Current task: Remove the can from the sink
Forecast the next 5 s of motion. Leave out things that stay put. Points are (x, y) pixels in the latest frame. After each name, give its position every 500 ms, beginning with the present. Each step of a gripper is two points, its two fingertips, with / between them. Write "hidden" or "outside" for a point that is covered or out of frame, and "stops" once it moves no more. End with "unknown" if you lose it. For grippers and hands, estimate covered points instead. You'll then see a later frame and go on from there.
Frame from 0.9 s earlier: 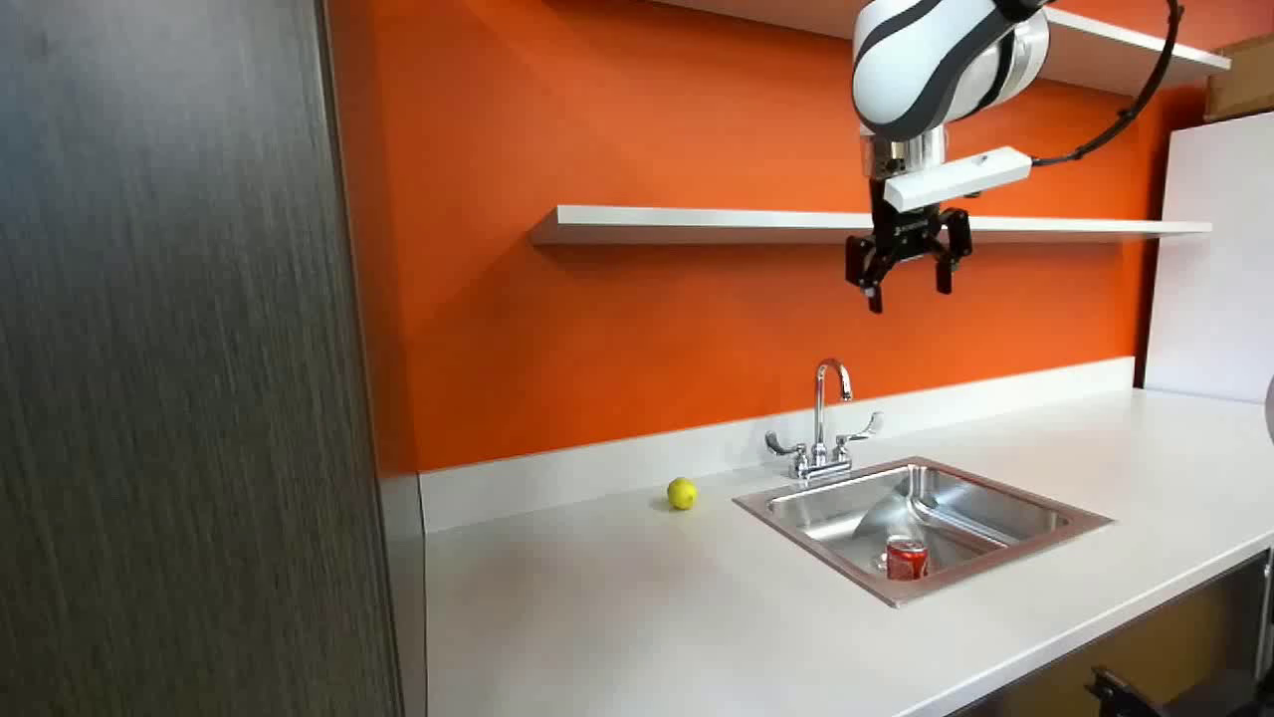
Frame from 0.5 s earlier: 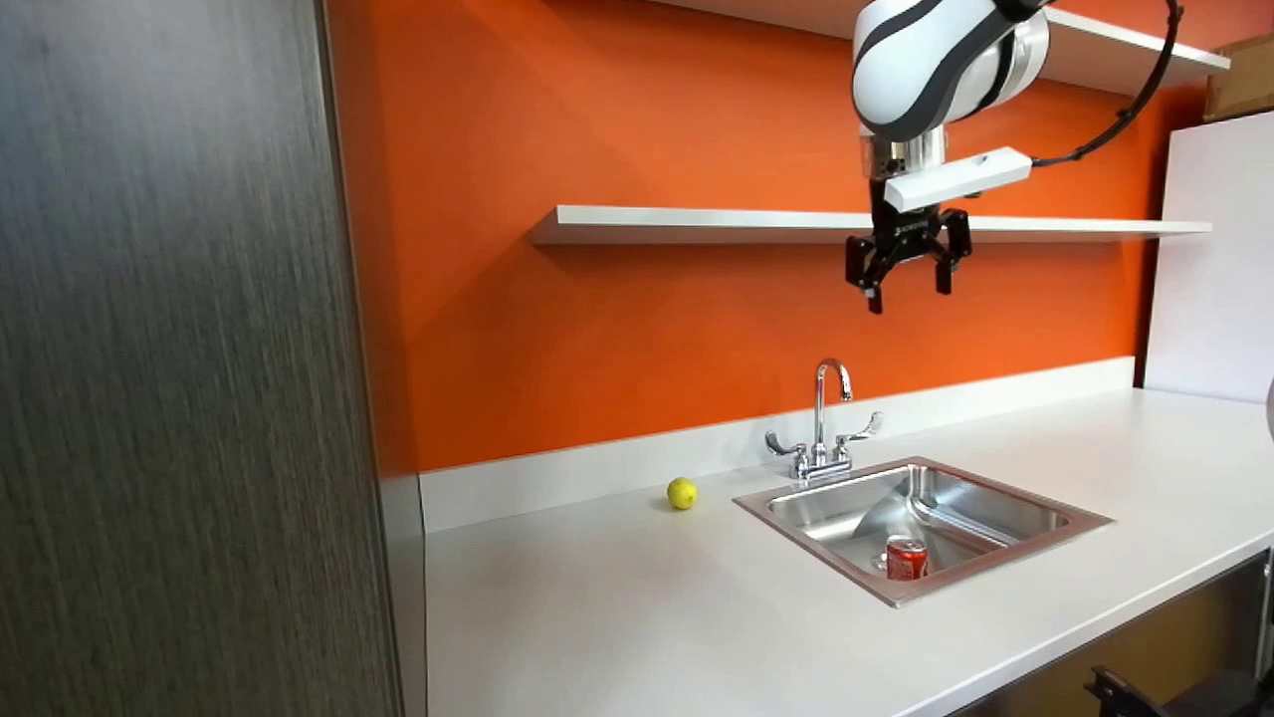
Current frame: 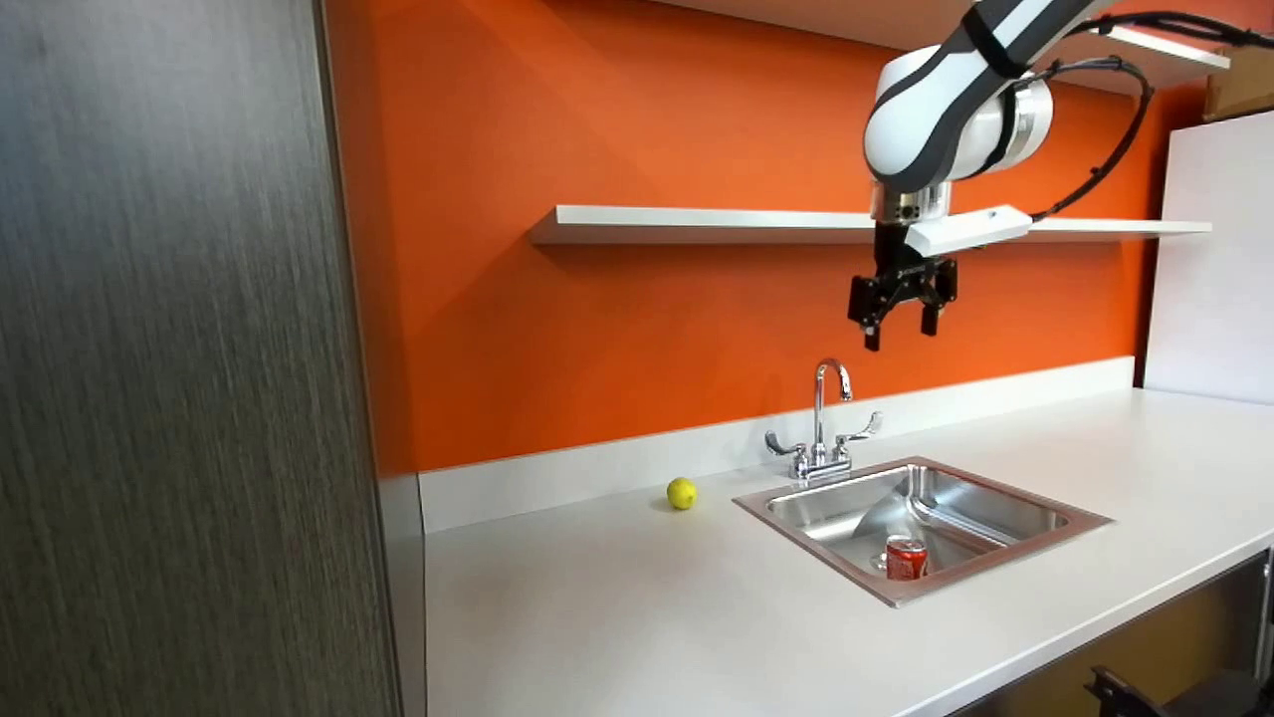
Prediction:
gripper: (925, 333)/(875, 349) (928, 394)/(879, 409) (930, 436)/(879, 450) (917, 474)/(864, 483) (918, 503)/(864, 511) (924, 521)/(869, 528) (930, 538)/(873, 543) (935, 547)/(878, 552) (935, 553)/(879, 558) (930, 559)/(885, 563) (926, 560)/(889, 563)

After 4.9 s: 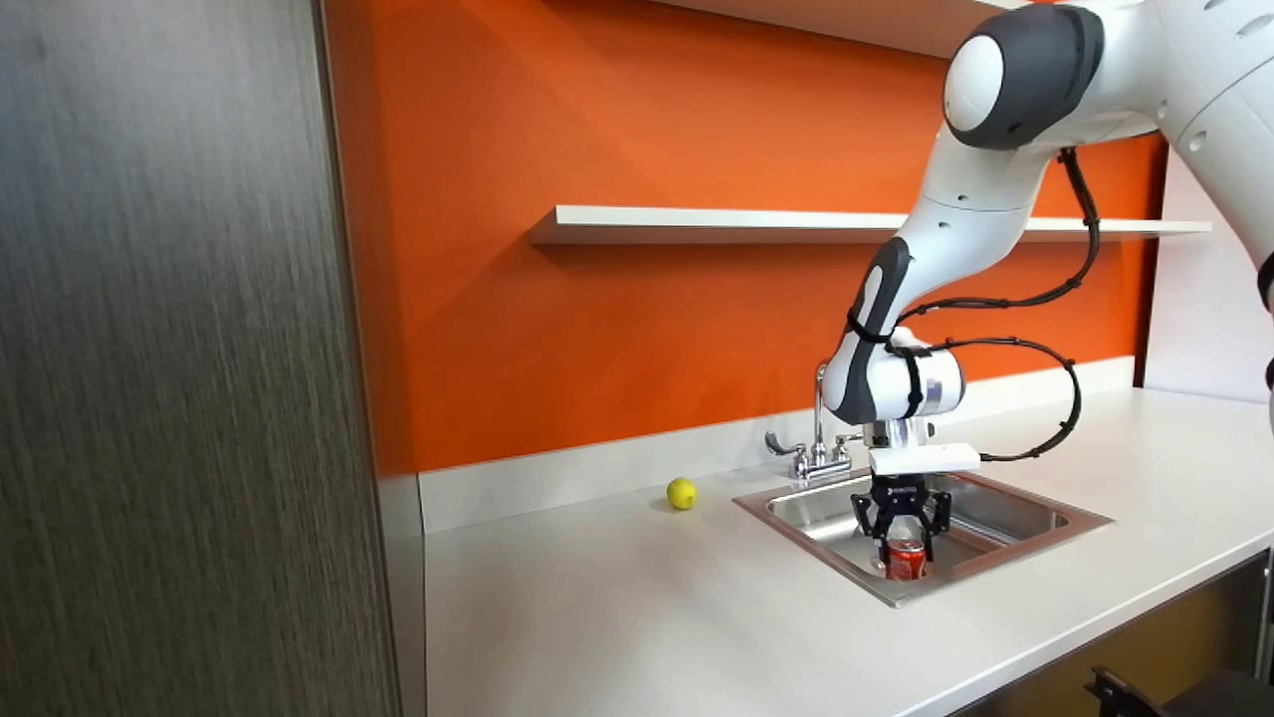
red soda can: (906, 570) (908, 545) (911, 506) (893, 468) (854, 460) (816, 467) (793, 492) (777, 519) (774, 538) stops
gripper: (926, 560)/(889, 563) (929, 534)/(891, 537) (933, 490)/(896, 497) (912, 449)/(876, 458) (873, 437)/(839, 448) (830, 445)/(797, 457) (804, 467)/(770, 480) (795, 494)/(761, 509) (792, 516)/(758, 531) (798, 510)/(749, 532) (797, 490)/(746, 510)

